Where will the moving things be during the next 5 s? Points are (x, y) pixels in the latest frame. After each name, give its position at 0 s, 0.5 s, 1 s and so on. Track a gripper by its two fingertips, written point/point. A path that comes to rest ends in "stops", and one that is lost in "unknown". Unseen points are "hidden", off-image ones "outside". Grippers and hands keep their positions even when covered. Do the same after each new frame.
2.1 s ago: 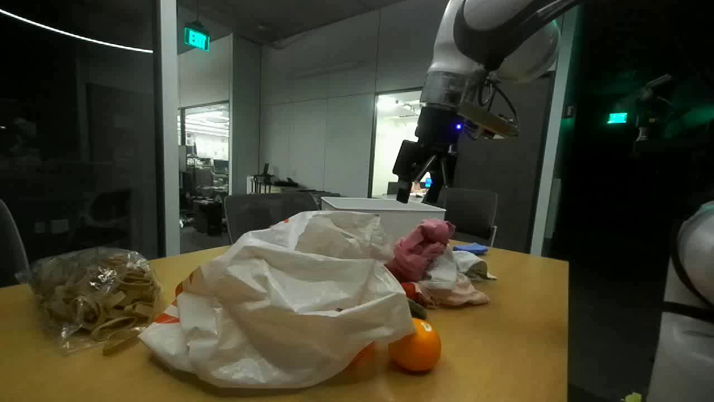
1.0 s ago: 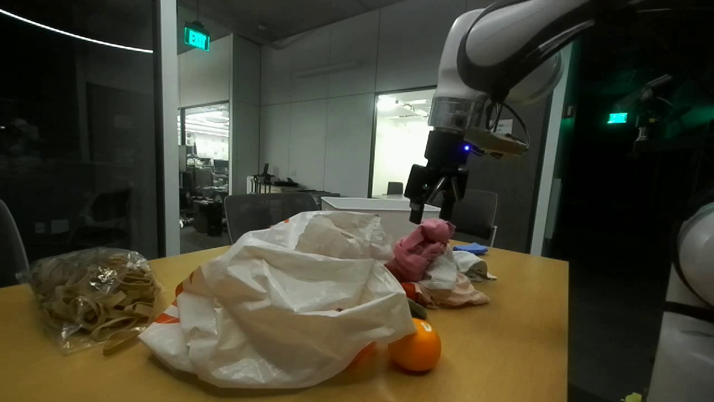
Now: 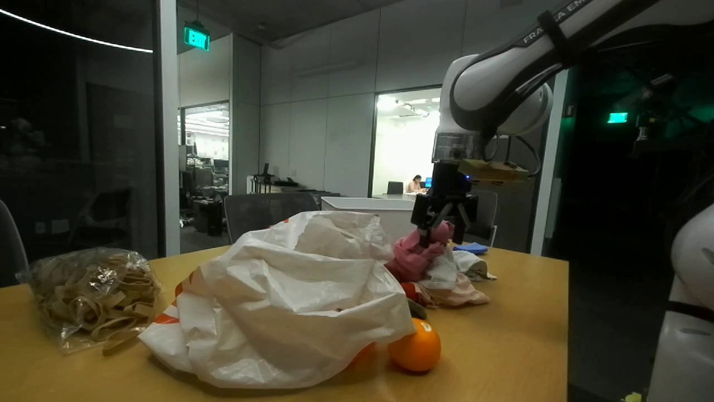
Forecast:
pink cloth: (421, 251) (417, 256) (427, 259) (438, 260) (447, 249) (448, 246) (449, 245) (452, 243) stops
peach cloth: (452, 290) (452, 291) (456, 290) (459, 288) (456, 278) (457, 272) stops
grey-white cloth: (461, 267) (461, 267) (468, 267) (476, 268) (485, 264) stops
gripper: (456, 243)/(426, 247) (436, 252)/(401, 250) (459, 276)/(424, 277) (455, 281)/(435, 283) (452, 270)/(446, 270) (456, 263)/(438, 264) (479, 238)/(449, 246) (475, 237)/(448, 249) (457, 252)/(434, 263) (427, 265)/(409, 275) (427, 285)/(411, 297)

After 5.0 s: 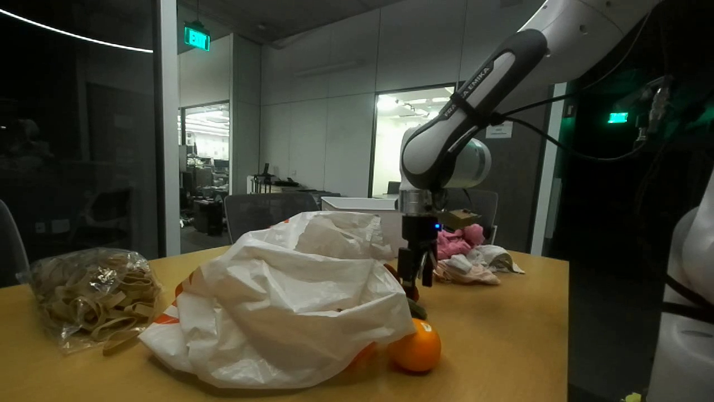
small red toy fruit: (406, 293) (406, 292) (409, 284) (411, 242) (396, 213) (377, 235) hidden hidden hidden hidden hidden
gripper: (427, 285)/(411, 297) (423, 297)/(413, 306) (423, 290)/(416, 297) (420, 249)/(413, 256) (403, 223)/(398, 230) (383, 237)/(382, 246) (354, 278)/(354, 291) (325, 282)/(322, 297) (327, 284)/(321, 307) (358, 249)/(346, 271) (429, 242)/(417, 257)

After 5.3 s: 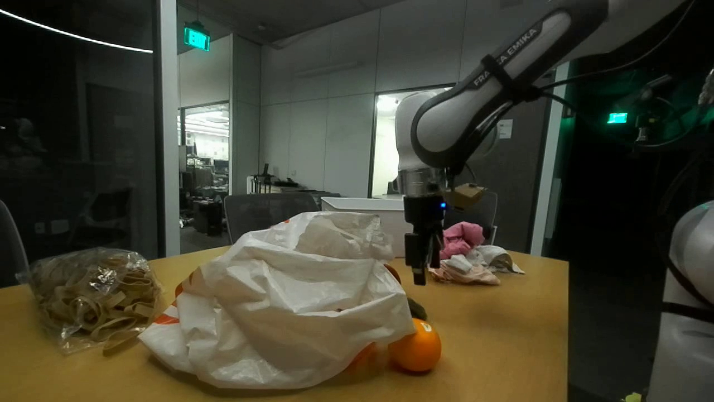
plush radish with green leaves: (397, 308) (396, 309) (391, 309) (398, 301) (414, 282) (405, 257) (376, 221) (359, 247) (342, 272) (329, 297) hidden
gripper: (435, 266)/(422, 282) (406, 273)/(390, 289) (395, 270)/(378, 285) (390, 278)/(383, 285) (421, 264)/(418, 269) (410, 241)/(406, 246) (377, 194)/(373, 199) (356, 220)/(353, 226) (338, 261)/(336, 268) (307, 270)/(303, 277) (314, 275)/(306, 291)

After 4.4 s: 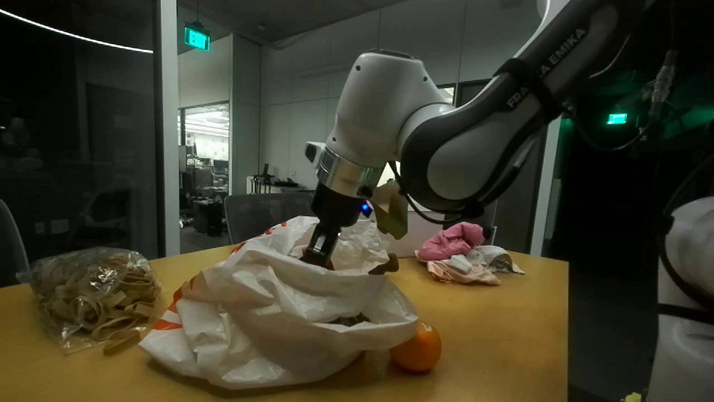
gripper: (312, 270)/(309, 277) (312, 276)/(305, 289) (325, 256)/(309, 282) (362, 233)/(345, 253) (433, 226)/(418, 240) (470, 261)/(467, 282) (464, 272)/(481, 293) (439, 286)/(463, 308) (422, 314)/(444, 339) (421, 338)/(442, 365) (410, 340)/(426, 365)

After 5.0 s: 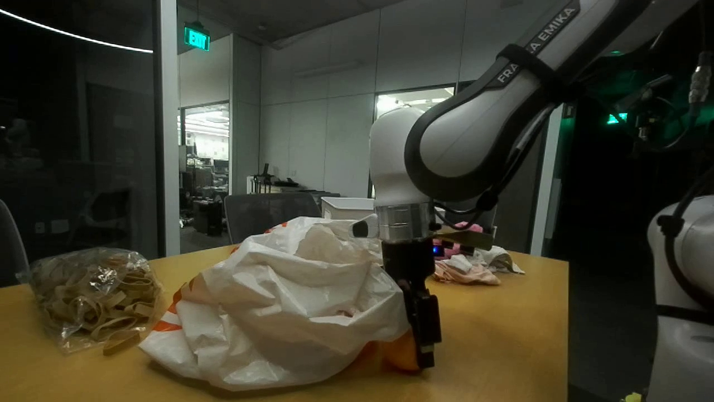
orange: (405, 346) (394, 311) (384, 275) (365, 247) (340, 242) (317, 255) hidden (350, 317) stops
gripper: (410, 340)/(426, 365) (418, 309)/(429, 340) (403, 267)/(407, 299) (373, 242)/(368, 272) (352, 237)/(342, 266) (318, 254)/(306, 284) (322, 257)/(305, 291) (343, 244)/(320, 272) (393, 232)/(371, 255) (438, 250)/(423, 273) (430, 275)/(429, 298)

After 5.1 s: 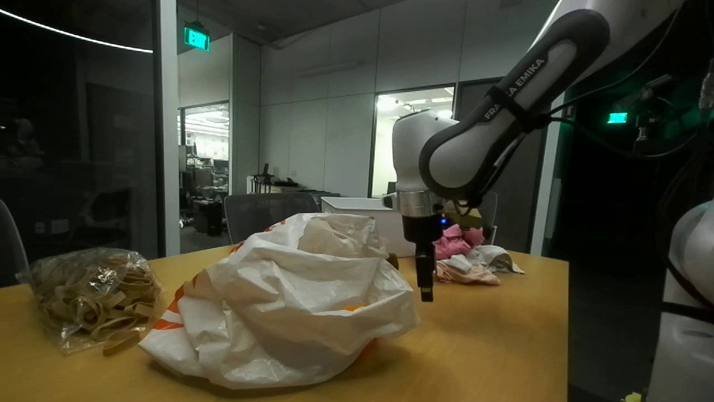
small orange-red toy: hidden hidden hidden hidden hidden hidden hidden (378, 238) (332, 241) hidden hidden
gripper: (427, 277)/(428, 299) (405, 286)/(413, 305) (385, 284)/(393, 304) (368, 292)/(376, 313) (369, 293)/(373, 306) (396, 278)/(396, 292) (414, 261)/(415, 276) (386, 241)/(385, 257) (343, 245)/(340, 261) (300, 265)/(295, 281) (299, 276)/(291, 294)

